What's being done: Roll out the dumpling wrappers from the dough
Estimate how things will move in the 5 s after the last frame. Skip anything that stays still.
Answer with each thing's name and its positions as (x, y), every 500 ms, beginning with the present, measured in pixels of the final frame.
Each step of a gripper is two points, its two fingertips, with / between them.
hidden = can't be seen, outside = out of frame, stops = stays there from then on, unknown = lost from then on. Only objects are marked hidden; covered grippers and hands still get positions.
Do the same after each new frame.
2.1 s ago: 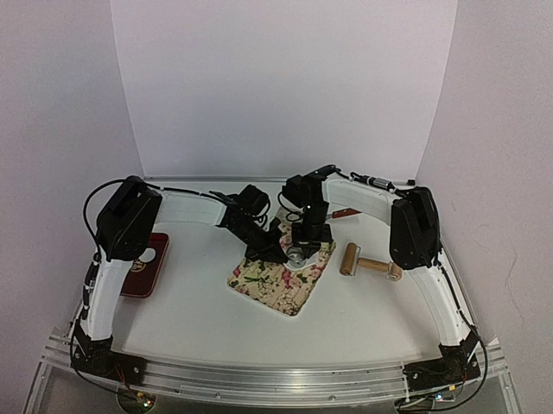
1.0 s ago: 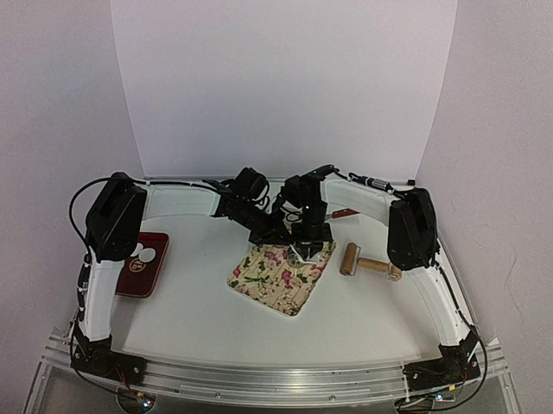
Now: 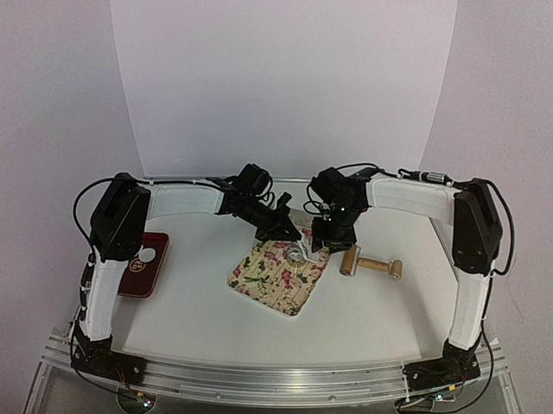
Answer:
white dough scrap ring: (308, 251) (308, 253) (309, 253) (312, 252) (323, 248) (319, 235) (303, 222) (283, 233) (281, 239) stops
left gripper: (302, 236)/(299, 240) (300, 240)/(297, 243) (301, 238)/(297, 242) (299, 235)/(290, 242) (298, 234)/(282, 241) (271, 233)/(253, 241) (248, 232)/(231, 241) stops
right gripper: (314, 252)/(331, 254) (292, 248)/(303, 251) (293, 248)/(298, 253) (299, 247)/(302, 251) (320, 240)/(324, 242) (315, 225)/(320, 227) (300, 211)/(305, 213) (282, 223)/(287, 224) (283, 225)/(303, 223) (296, 240)/(312, 239) (302, 252)/(313, 251)

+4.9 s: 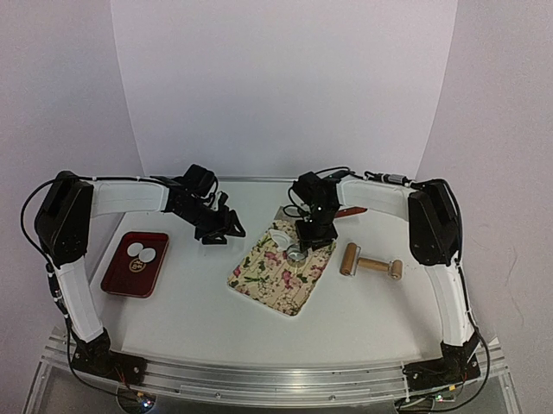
metal ring cutter: (296, 255) (297, 255) (294, 258) (290, 276) (285, 281) (281, 280) (279, 278) (279, 276) (280, 276) (280, 273) (286, 261)
round white dough wrapper: (296, 259) (296, 259) (294, 261) (290, 279) (285, 284) (281, 283) stops
left gripper: (245, 235)/(228, 243) (245, 236)/(227, 244) (245, 237)/(227, 245) (240, 248)/(222, 255) (260, 253)/(241, 259) (275, 258)/(254, 266) (276, 262)/(254, 274) (278, 265)/(256, 276) (280, 269)/(258, 279) (282, 271)/(259, 281) (278, 254)/(254, 264)
right gripper: (302, 252)/(314, 250) (302, 253)/(308, 253) (300, 255)/(304, 256) (296, 272)/(301, 273) (291, 277)/(295, 277) (288, 275)/(292, 276) (286, 274)/(291, 275) (286, 271)/(290, 272) (286, 270)/(290, 271) (286, 268)/(290, 269) (290, 258)/(294, 259)

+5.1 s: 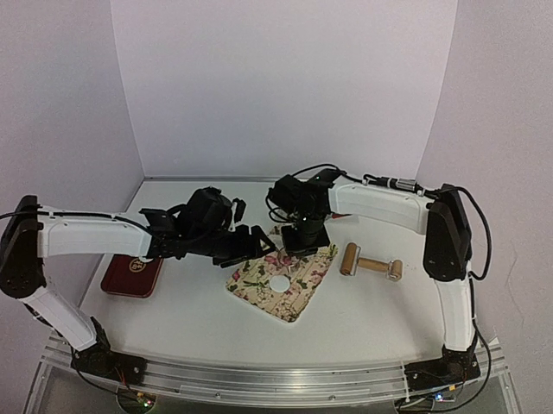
metal ring cutter: (288, 257) (343, 251) (355, 269) (367, 288) stops
left gripper: (276, 248)/(252, 258) (239, 234)/(213, 247) (240, 243)/(214, 253) (242, 251)/(215, 258) (244, 247)/(217, 255) (244, 235)/(219, 247) (244, 226)/(220, 242) (244, 219)/(220, 237) (244, 211)/(220, 231) stops
right gripper: (291, 254)/(296, 255) (351, 248)/(355, 249) (361, 268)/(366, 269) (372, 287)/(377, 289) (365, 256)/(395, 264) (368, 208)/(397, 220) (362, 207)/(384, 220) (356, 210)/(370, 222) (349, 213)/(357, 224) (340, 216)/(348, 228) (330, 220)/(338, 232)

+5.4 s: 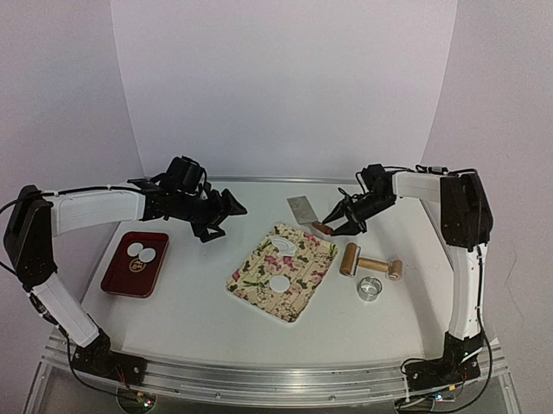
metal spatula with wooden handle: (308, 215) (305, 214) (302, 199) (274, 155) (266, 155) (266, 174) (266, 219) (271, 243) (268, 243) (267, 225) (266, 217)
left gripper: (247, 212)/(226, 234) (250, 212)/(228, 234) (268, 195)/(252, 221) (287, 170)/(278, 191) (283, 172)/(278, 179) (264, 196)/(260, 202) (242, 244)/(236, 250) (237, 268)/(232, 273) (239, 258)/(225, 270) (225, 229)/(218, 248) (218, 216)/(215, 237)
right gripper: (322, 223)/(330, 235) (307, 232)/(312, 241) (302, 218)/(307, 225) (274, 188)/(278, 195) (269, 189)/(277, 202) (287, 195)/(308, 218) (307, 197)/(329, 212) (304, 218)/(325, 227) (308, 217)/(311, 222) (309, 205)/(312, 210) (310, 203)/(312, 207)

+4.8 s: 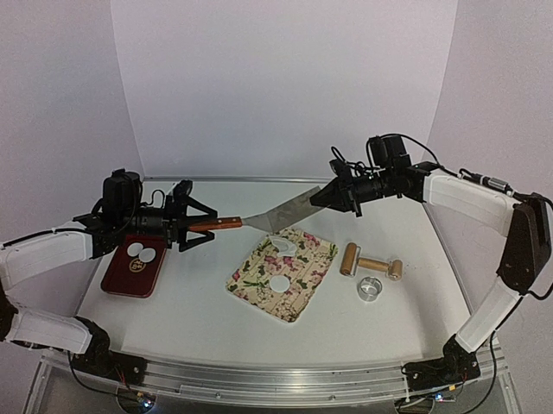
white dough scrap ring: (283, 245) (283, 245) (283, 245) (283, 245) (283, 245) hidden (283, 245) (280, 248) (276, 251) (273, 255) (270, 255)
round white dough wrapper: (279, 284) (279, 284) (279, 284) (279, 284) (279, 284) (279, 284) (279, 284) (282, 286) (285, 289) (288, 292) (288, 292)
metal spatula with wooden handle: (266, 215) (265, 219) (264, 221) (264, 219) (262, 228) (251, 243) (226, 267) (224, 270) (227, 269) (230, 270) (238, 277)
left gripper: (218, 214)/(214, 236) (219, 217)/(215, 237) (221, 218)/(215, 236) (221, 217)/(218, 235) (218, 225)/(215, 237) (209, 236)/(205, 245) (193, 251)/(187, 258) (195, 251)/(189, 257) (200, 249)/(193, 255) (205, 248)/(198, 253) (212, 254)/(205, 259)
right gripper: (310, 199)/(312, 204) (309, 204)/(311, 208) (307, 206)/(309, 210) (306, 205)/(308, 210) (305, 207)/(313, 219) (314, 212)/(331, 229) (321, 248)/(341, 252) (322, 255)/(337, 257) (323, 258)/(333, 260) (324, 260)/(328, 262) (321, 259)/(326, 260)

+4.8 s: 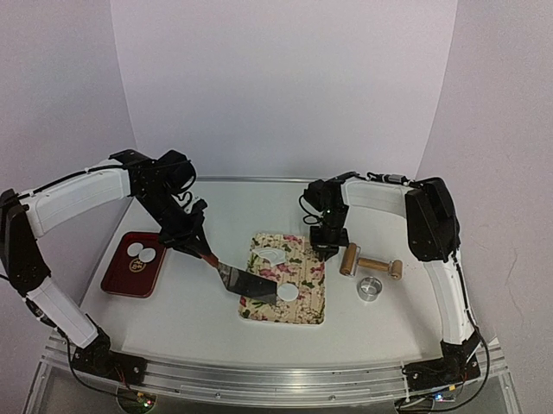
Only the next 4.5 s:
round white dough wrapper: (288, 292) (289, 292) (297, 291) (306, 291) (309, 291) (309, 291) (309, 292) (309, 291) (293, 270) (269, 238)
metal spatula with wooden handle: (238, 277) (239, 278) (248, 279) (256, 280) (262, 282) (266, 285) (271, 289) (274, 289) (259, 272) (232, 245)
left gripper: (212, 254)/(205, 259) (212, 254)/(206, 260) (219, 256)/(212, 262) (226, 257)/(219, 264) (230, 259)/(223, 266) (233, 264)/(226, 270) (235, 271)/(229, 277) (237, 274)/(232, 281) (223, 261)/(218, 269) (196, 238)/(192, 248)

